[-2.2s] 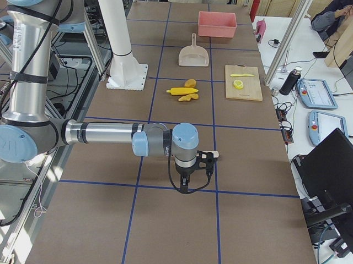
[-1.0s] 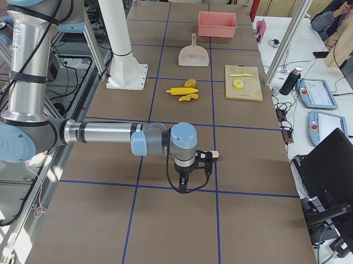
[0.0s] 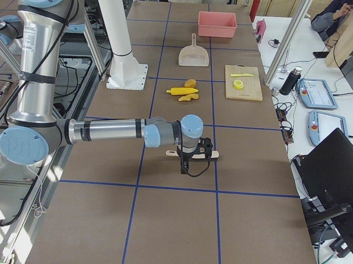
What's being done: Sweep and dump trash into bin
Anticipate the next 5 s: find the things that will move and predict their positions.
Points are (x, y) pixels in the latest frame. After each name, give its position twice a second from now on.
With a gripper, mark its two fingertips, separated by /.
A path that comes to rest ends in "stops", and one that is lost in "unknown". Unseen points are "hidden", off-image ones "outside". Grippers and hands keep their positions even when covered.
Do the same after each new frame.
beige hand brush: (194, 155) (194, 155) (194, 155) (194, 155) (194, 155) (197, 152) (200, 148) (203, 143) (202, 137) (202, 130) (200, 124)
robot's left gripper: outside/(197, 1) outside/(197, 1) outside outside (206, 1)/(201, 5) (204, 12)/(195, 15) (203, 24)/(193, 25) (200, 30)/(189, 31) (200, 36)/(190, 36) (198, 42)/(188, 42) (197, 44)/(187, 43)
robot's right gripper: (182, 153)/(183, 170) (181, 147)/(182, 163) (181, 146)/(182, 161) (179, 149)/(180, 163) (181, 155)/(181, 159) (183, 153)/(184, 157) (190, 148)/(191, 152) (190, 144)/(190, 148) (191, 139)/(191, 144) (189, 129)/(189, 134) (186, 120)/(185, 124)

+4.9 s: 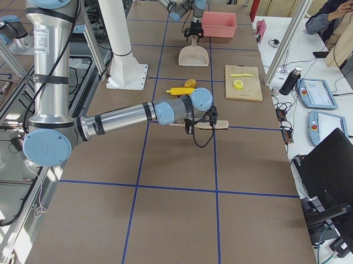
beige hand brush: (201, 125) (198, 118) (196, 111) (190, 105) (183, 99) (179, 96) (175, 96) (174, 95) (174, 95) (177, 96) (179, 93)
beige dustpan: (194, 54) (194, 53) (195, 52) (193, 59) (190, 67) (189, 71) stops
robot's left gripper: (197, 44)/(187, 43) (192, 45)/(191, 45) (192, 42)/(192, 42) (196, 45)/(196, 45) (191, 55)/(191, 55) (189, 58)/(189, 58) stops
robot's right gripper: (186, 121)/(186, 126) (185, 115)/(184, 119) (180, 107)/(179, 111) (173, 95)/(173, 99) (166, 93)/(166, 97) (165, 94)/(164, 97) (160, 93)/(160, 97) (159, 92)/(158, 96) (161, 93)/(160, 97) (165, 96)/(164, 99) (167, 93)/(166, 97)

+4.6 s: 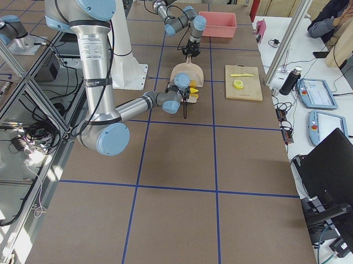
beige hand brush: (178, 96) (179, 91) (179, 86) (178, 79) (180, 75) (184, 76) (183, 79) (179, 85) (174, 91) (172, 91) (173, 85)
yellow corn cob: (183, 91) (183, 86) (183, 85) (184, 88) (185, 90) (184, 90) (184, 89) (186, 87) (187, 85) (189, 82) (192, 78)
brown potato: (191, 84) (191, 80) (191, 76) (190, 72) (190, 70) hidden hidden hidden (188, 70) stops
tan ginger root: (190, 96) hidden hidden hidden (193, 87) (193, 87) (193, 87) (193, 88) (193, 88) (194, 88) (197, 86)
robot's right gripper: (165, 95)/(165, 99) (167, 91)/(166, 95) (167, 83)/(167, 86) (167, 76)/(167, 80) (168, 72)/(168, 75) (172, 70)/(172, 74) (176, 79)/(175, 83) (166, 97)/(165, 100) (158, 94)/(158, 98) (162, 84)/(162, 87) (163, 78)/(163, 82)

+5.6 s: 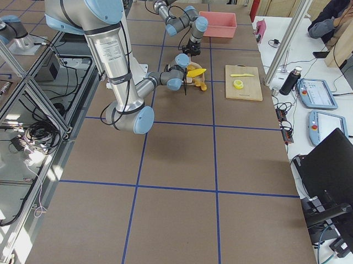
beige hand brush: (174, 79) (181, 81) (188, 84) (194, 86) (194, 88) (196, 87) (194, 85) (189, 82) stops
beige dustpan: (189, 72) (189, 72) (189, 71) (189, 71) (189, 71) (189, 71) (189, 71) (189, 71) (192, 71) (195, 71) (199, 70)
yellow corn cob: (195, 73) hidden hidden hidden (191, 74) (192, 74) (193, 73) (193, 72) (196, 71) (199, 70) (202, 69)
tan ginger root: (200, 85) hidden hidden hidden hidden hidden hidden hidden hidden hidden (199, 75)
robot's left gripper: (188, 59)/(188, 59) (188, 59)/(188, 59) (188, 59)/(188, 59) (188, 58)/(188, 58) (189, 58)/(189, 58) (189, 58)/(189, 58) (189, 58)/(189, 58) (189, 58)/(189, 58) (190, 59)/(190, 59) (193, 59)/(193, 59) (196, 59)/(196, 59)
robot's right gripper: (163, 78)/(162, 81) (162, 81)/(161, 84) (169, 81)/(169, 84) (183, 85)/(183, 88) (182, 89)/(182, 93) (186, 89)/(186, 92) (184, 87)/(184, 90) (177, 81)/(178, 84) (173, 79)/(174, 82) (173, 78)/(173, 81) (177, 79)/(177, 82)

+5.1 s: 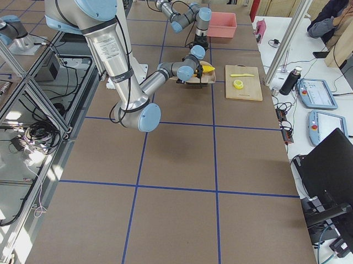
beige hand brush: (188, 80) (199, 83) (205, 96) (203, 123) (193, 135) (180, 140) (166, 145) (168, 146) (170, 147) stops
beige dustpan: (200, 70) (202, 66) (208, 56) (221, 36) hidden hidden hidden hidden (208, 0) stops
yellow corn cob: (202, 69) (205, 64) (210, 54) (220, 33) hidden hidden hidden hidden hidden hidden hidden
tan ginger root: (199, 75) hidden hidden (222, 35) hidden hidden hidden hidden hidden hidden hidden
robot's left gripper: (196, 59)/(196, 59) (199, 58)/(199, 58) (199, 55)/(199, 55) (207, 36)/(207, 36) (215, 9)/(215, 9) outside outside outside outside outside outside
robot's right gripper: (177, 79)/(177, 82) (184, 79)/(183, 82) (198, 90)/(197, 93) (195, 120)/(195, 124) (179, 142)/(178, 146) (160, 140)/(160, 144) (152, 144)/(152, 148) (153, 147)/(153, 150) (157, 146)/(156, 150) (158, 145)/(158, 149) (160, 145)/(160, 149)

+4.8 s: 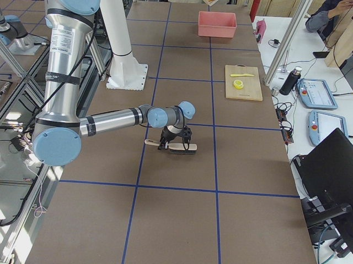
beige dustpan: (210, 0) (207, 4) (205, 7) (204, 5) (203, 2) (205, 3) (212, 11) (208, 30) (201, 46) (200, 50) (198, 53)
robot's left gripper: outside outside outside outside outside outside outside (202, 23)/(202, 23) (196, 39)/(196, 39) (193, 43)/(193, 43) (195, 46)/(195, 46)
robot's right gripper: (160, 145)/(159, 149) (161, 144)/(161, 148) (165, 138)/(164, 150) (179, 138)/(177, 152) (190, 153)/(190, 170) (186, 170)/(183, 189) (187, 173)/(183, 192) (189, 180)/(188, 200) (189, 187)/(187, 206) (190, 188)/(189, 208) (186, 179)/(186, 199)

